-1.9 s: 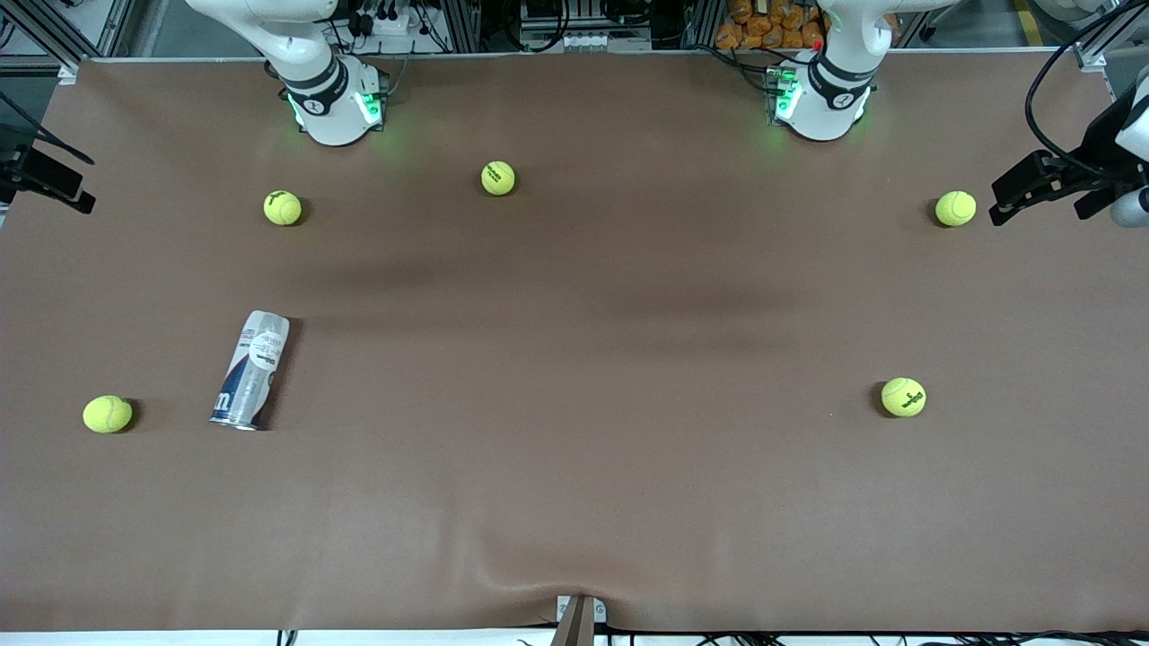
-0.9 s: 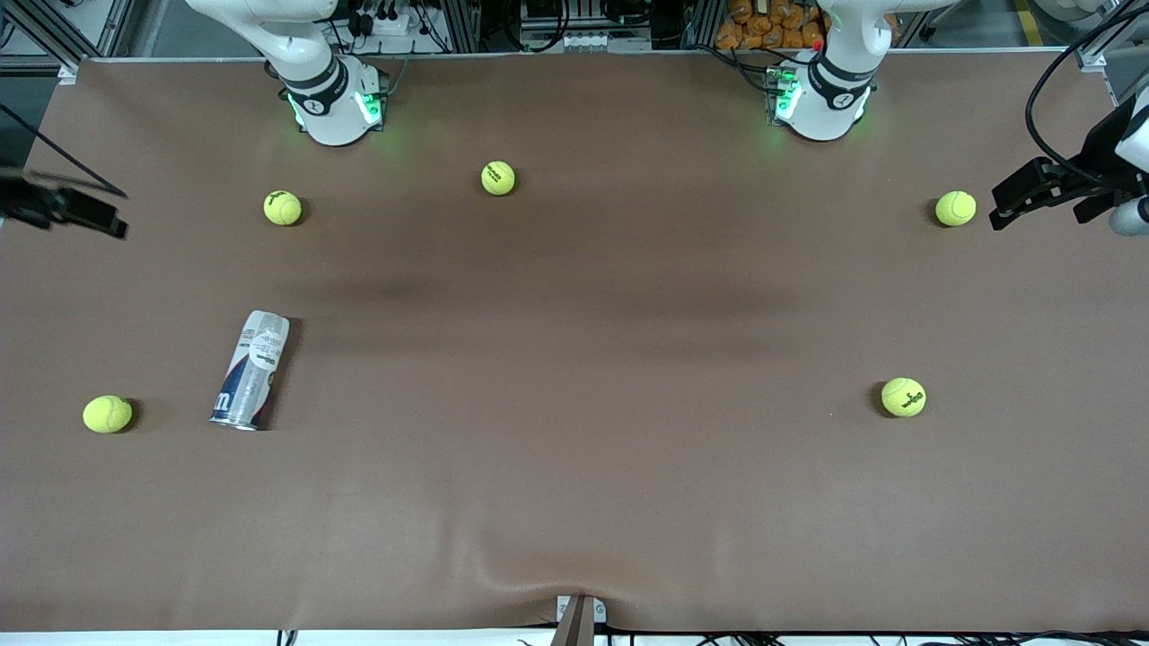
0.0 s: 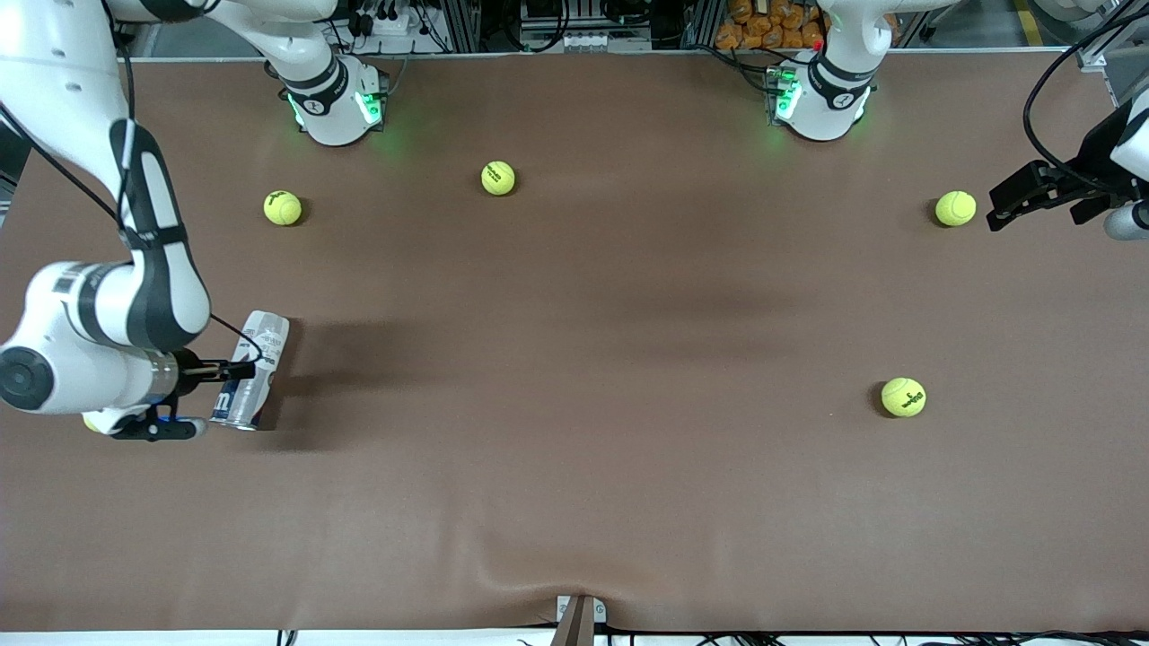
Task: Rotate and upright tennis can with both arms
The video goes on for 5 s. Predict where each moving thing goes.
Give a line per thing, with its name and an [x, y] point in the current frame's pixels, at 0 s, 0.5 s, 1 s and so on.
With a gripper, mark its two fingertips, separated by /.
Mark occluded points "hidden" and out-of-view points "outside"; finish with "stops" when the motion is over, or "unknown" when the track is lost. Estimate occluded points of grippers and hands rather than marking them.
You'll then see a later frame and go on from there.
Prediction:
white and blue tennis can: [251, 370] [251, 370] [251, 370] [251, 375] [275, 393] [352, 403] [458, 387] [512, 374] [524, 368] stops
robot's left gripper: [993, 225]/[1070, 218] [990, 229]/[1066, 222] [986, 234]/[1061, 227] [984, 237]/[1060, 231] [983, 240]/[1058, 233] [983, 240]/[1058, 233] [979, 248]/[1053, 242] [960, 273]/[1031, 268] [920, 294]/[982, 291] [863, 305]/[915, 304] [765, 334]/[808, 332]
robot's right gripper: [199, 369]/[249, 369] [224, 374]/[271, 374] [237, 371]/[281, 371] [246, 372]/[277, 370] [240, 399]/[269, 390] [350, 410]/[374, 389] [459, 408]/[471, 376] [514, 394]/[518, 361] [524, 393]/[525, 350] [503, 387]/[514, 340] [380, 394]/[420, 350]

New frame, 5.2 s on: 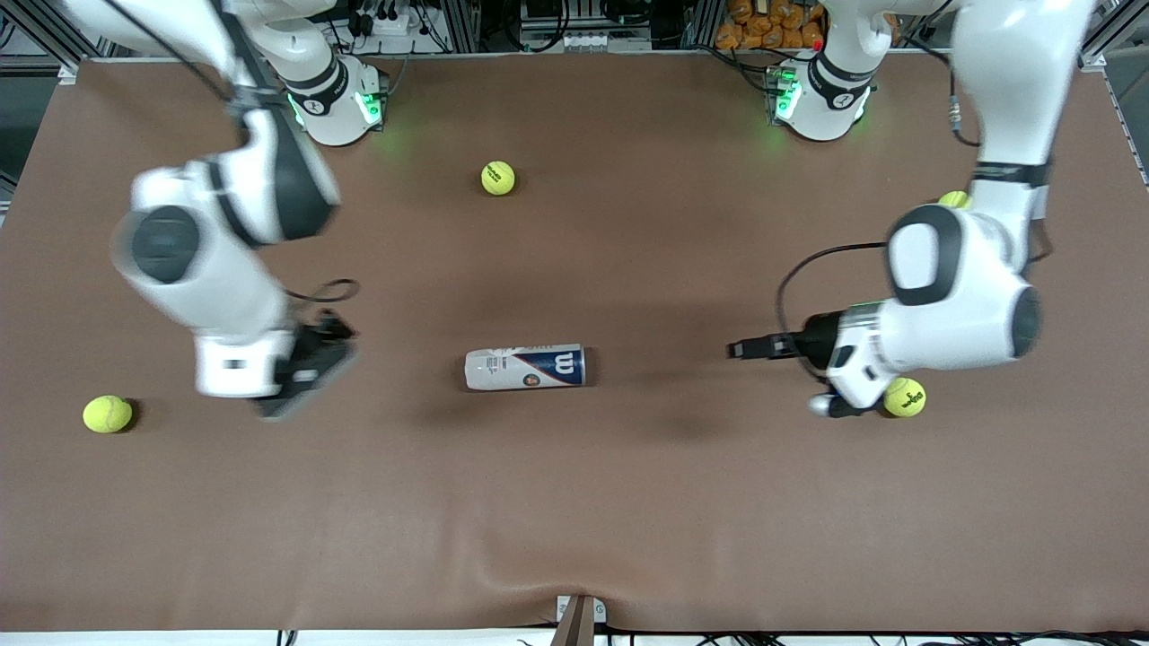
white and blue tennis can: [524, 368] [524, 368] [524, 368] [524, 368] [524, 368] [536, 375] [554, 385] [575, 391] [603, 374] [612, 351] [601, 324]
robot's left gripper: [729, 352]/[768, 347] [650, 365]/[680, 357] [630, 381]/[644, 375] [611, 377]/[624, 373] [580, 369]/[592, 368] [557, 361]/[566, 361] [563, 374]/[564, 374] [598, 388]/[599, 388] [620, 372]/[621, 372] [601, 337]/[603, 337] [589, 313]/[590, 313]
robot's right gripper: [292, 397]/[343, 356] [114, 327]/[182, 300] [62, 244]/[131, 240] [37, 206]/[110, 209] [17, 197]/[94, 205] [35, 226]/[109, 233] [52, 213]/[129, 219] [56, 199]/[132, 206] [49, 221]/[124, 227] [36, 222]/[111, 230] [36, 223]/[112, 230]

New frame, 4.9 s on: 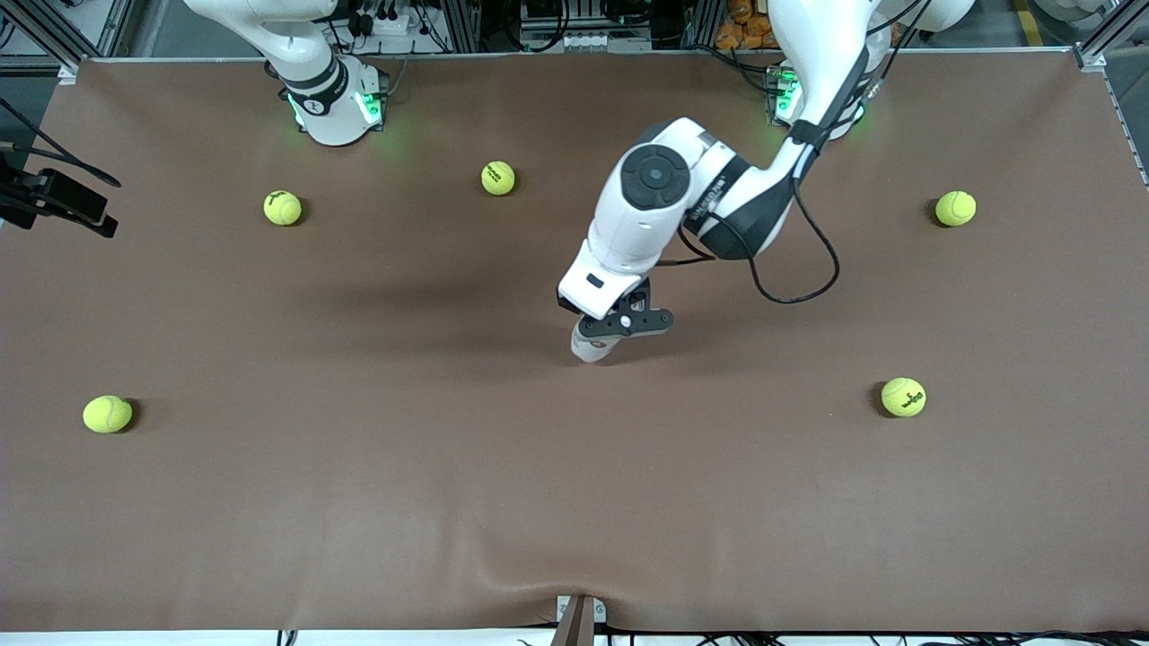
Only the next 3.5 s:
white and blue tennis can: [601, 327] [595, 303] stops
robot's left gripper: [588, 314]/[590, 314] [581, 298]/[583, 297] [559, 300]/[596, 295] [603, 305]/[663, 290] [762, 307]/[826, 285] [897, 288]/[968, 276] [947, 253]/[1021, 248] [958, 240]/[1031, 235]

